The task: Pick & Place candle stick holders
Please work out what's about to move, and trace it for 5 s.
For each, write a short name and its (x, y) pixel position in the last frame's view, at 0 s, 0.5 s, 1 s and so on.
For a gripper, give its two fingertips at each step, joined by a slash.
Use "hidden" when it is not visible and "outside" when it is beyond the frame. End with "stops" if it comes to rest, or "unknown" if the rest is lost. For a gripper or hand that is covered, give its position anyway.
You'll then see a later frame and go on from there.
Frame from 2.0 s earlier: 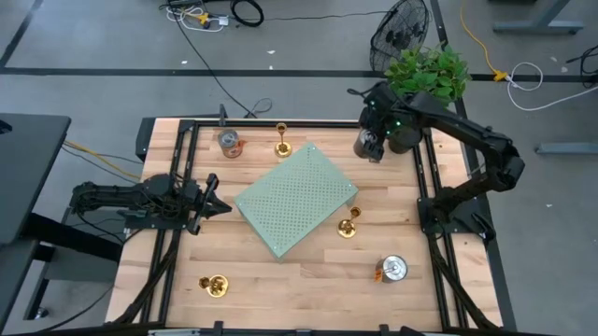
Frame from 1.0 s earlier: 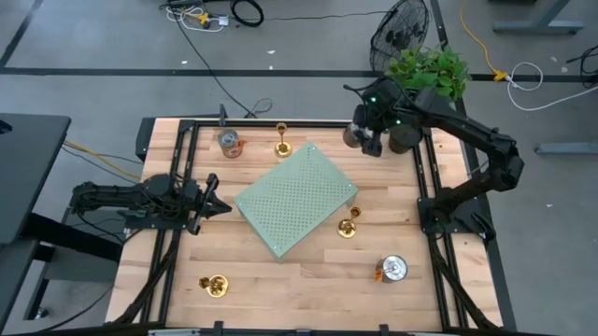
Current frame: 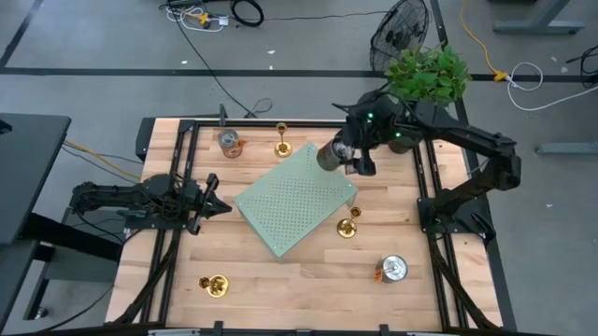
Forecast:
gray jar candle with dark tag: (332, 155) (328, 168) (323, 158) (317, 155) (314, 152) (313, 153) (311, 156) (309, 158) (308, 156) (310, 156) (314, 153)
robot's right gripper: (338, 163)/(336, 138) (335, 176)/(331, 151) (330, 163)/(329, 139) (318, 161)/(319, 139) (316, 159)/(318, 136) (316, 159)/(319, 137) (309, 162)/(311, 141) (308, 164)/(310, 143) (310, 164)/(309, 141) (312, 163)/(312, 141) (315, 159)/(316, 136)

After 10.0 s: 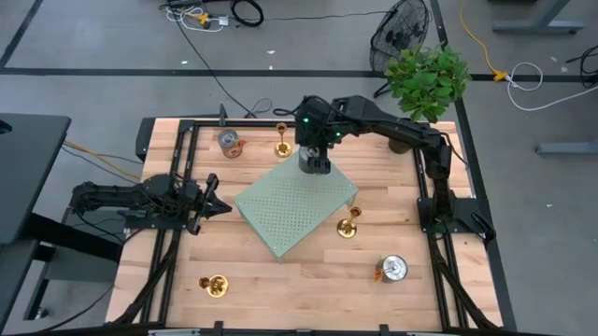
robot's right gripper: (307, 164)/(309, 139) (308, 158)/(310, 133) (309, 160)/(311, 135) (322, 172)/(321, 145) (346, 183)/(344, 157) (359, 201)/(354, 175) (365, 216)/(357, 190) (370, 226)/(363, 199) (382, 240)/(370, 212) (400, 256)/(384, 230) (407, 262)/(390, 237)

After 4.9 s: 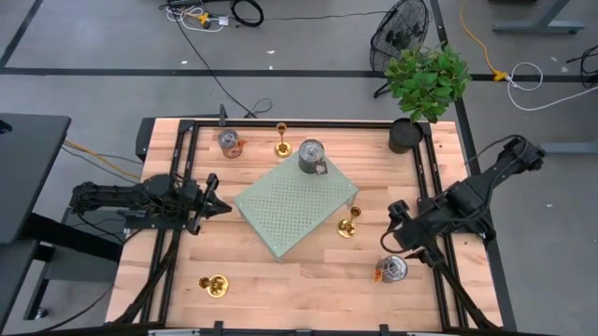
robot's right gripper: (405, 260)/(389, 235) (412, 270)/(392, 245) (409, 275)/(392, 251) (405, 282)/(387, 258) (402, 284)/(385, 259) stops

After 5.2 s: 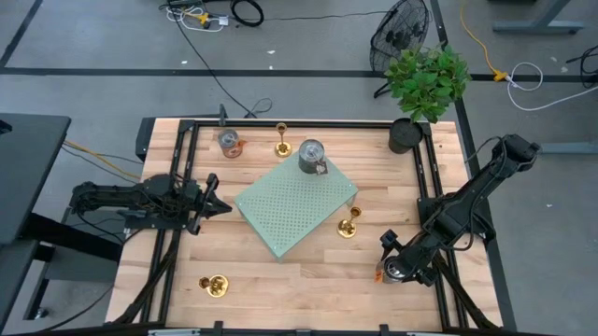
gray jar candle with orange tag: (392, 269) (393, 270) (393, 271) (393, 271) (394, 271) (394, 271) (394, 271) (391, 264) (391, 251) (393, 236) (392, 228)
robot's right gripper: (403, 285)/(383, 264) (402, 284)/(383, 264) (403, 285)/(384, 265) (403, 285)/(384, 266) (403, 285)/(384, 266) (406, 286)/(386, 267) (406, 287)/(386, 267) (402, 278)/(383, 257) (400, 265)/(384, 243) (399, 247)/(386, 225) (396, 239)/(386, 217)

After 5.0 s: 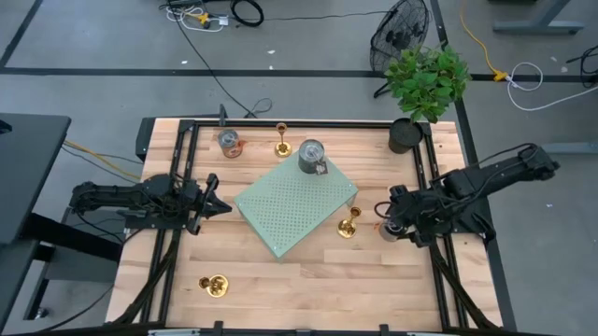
gray jar candle with orange tag: (392, 228) (390, 212) (391, 203) (390, 192) (385, 180) (373, 175) (363, 181) (352, 181) (345, 180) (336, 181) (331, 180)
robot's right gripper: (396, 239)/(386, 217) (390, 225)/(384, 202) (390, 214)/(386, 191) (390, 203)/(389, 179) (386, 191)/(385, 166) (375, 184)/(374, 158) (367, 192)/(363, 167) (353, 190)/(351, 166) (342, 188)/(345, 166) (331, 187)/(336, 167) (327, 186)/(332, 165)

